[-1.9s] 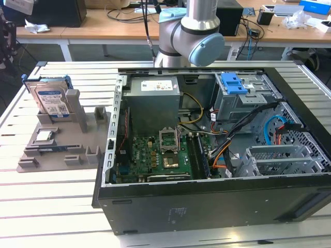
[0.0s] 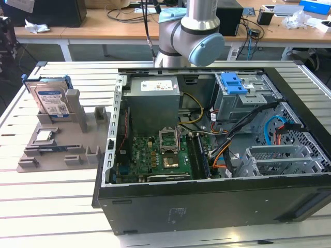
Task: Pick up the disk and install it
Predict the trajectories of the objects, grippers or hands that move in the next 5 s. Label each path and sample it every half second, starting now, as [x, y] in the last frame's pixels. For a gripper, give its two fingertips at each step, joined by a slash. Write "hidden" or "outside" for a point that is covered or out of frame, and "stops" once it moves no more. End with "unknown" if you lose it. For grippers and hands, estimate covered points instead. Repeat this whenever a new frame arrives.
gripper: [13, 73]/[7, 80] [14, 72]/[7, 80] [18, 71]/[11, 80] [23, 70]/[18, 78] [29, 68]/[23, 76] [33, 67]/[27, 75] [38, 66]/[34, 73] [37, 70]/[32, 77] [38, 72]/[33, 79] [38, 74]/[34, 81] [39, 75]/[34, 83]

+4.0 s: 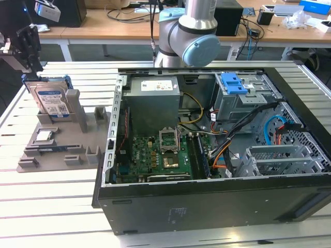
gripper: [38, 72]/[33, 79] [38, 74]/[34, 81] [39, 75]/[34, 83] [39, 77]/[35, 85] [40, 80]/[36, 88] [41, 82]/[37, 90] [42, 84]/[38, 92] [42, 85]/[39, 93] [43, 87]/[39, 94] stops

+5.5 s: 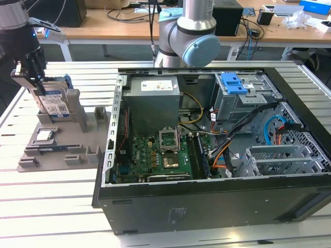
hard disk in blue caddy: [52, 99] [52, 99] [52, 99] [52, 99] [52, 98] [51, 96] [50, 93] [49, 91] [48, 88] [47, 86] [46, 83]
gripper: [43, 89]/[40, 95] [43, 89]/[40, 95] [43, 89]/[40, 95] [43, 89]/[40, 95] [43, 88]/[40, 95] [42, 86]/[39, 92] [40, 83]/[37, 89] [39, 80]/[36, 87] [38, 78]/[35, 84] [37, 76]/[34, 82] [35, 72]/[32, 78]

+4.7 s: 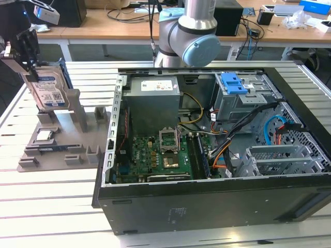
hard disk in blue caddy: [47, 85] [46, 81] [44, 77] [43, 73] [41, 70] [40, 66] [38, 63] [37, 59] [35, 53] [32, 47] [30, 40]
gripper: [37, 75]/[33, 81] [34, 70]/[30, 76] [32, 66]/[28, 72] [30, 62]/[26, 68] [28, 58]/[24, 64] [27, 55]/[23, 61] [25, 52]/[21, 57] [23, 47]/[19, 53] [20, 40]/[15, 46] [17, 35]/[13, 40] [16, 30]/[12, 36]

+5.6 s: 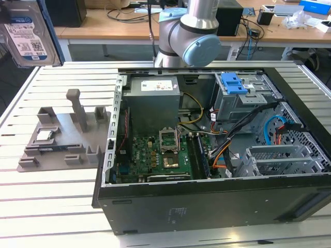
hard disk in blue caddy: [27, 33] [25, 28] [25, 23] [31, 23] [38, 23] [44, 23] [56, 24] [69, 24] [82, 25] [94, 27] [105, 28]
gripper: [11, 18]/[6, 24] [6, 7]/[0, 13] [6, 7]/[0, 13] [6, 7]/[1, 13] [14, 7]/[9, 13] [27, 7]/[22, 13] [45, 7]/[41, 13] [57, 8]/[54, 13] [69, 9]/[66, 14] [83, 10]/[81, 16] [95, 12]/[93, 18]

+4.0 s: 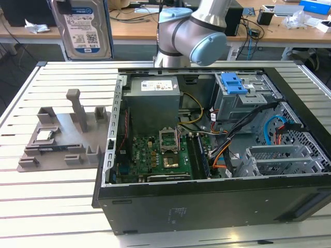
hard disk in blue caddy: [82, 25] [94, 27] [105, 28] [117, 30] [128, 32] [137, 35] [144, 38] [153, 40] [162, 42] [171, 44] [180, 46]
gripper: [69, 9]/[66, 14] [83, 10]/[81, 16] [95, 12]/[93, 18] [106, 14]/[105, 20] [115, 16]/[114, 22] [123, 19]/[122, 25] [131, 22]/[131, 28] [138, 24]/[138, 30] [147, 27]/[148, 33] [160, 30]/[161, 37] [168, 31]/[169, 39]

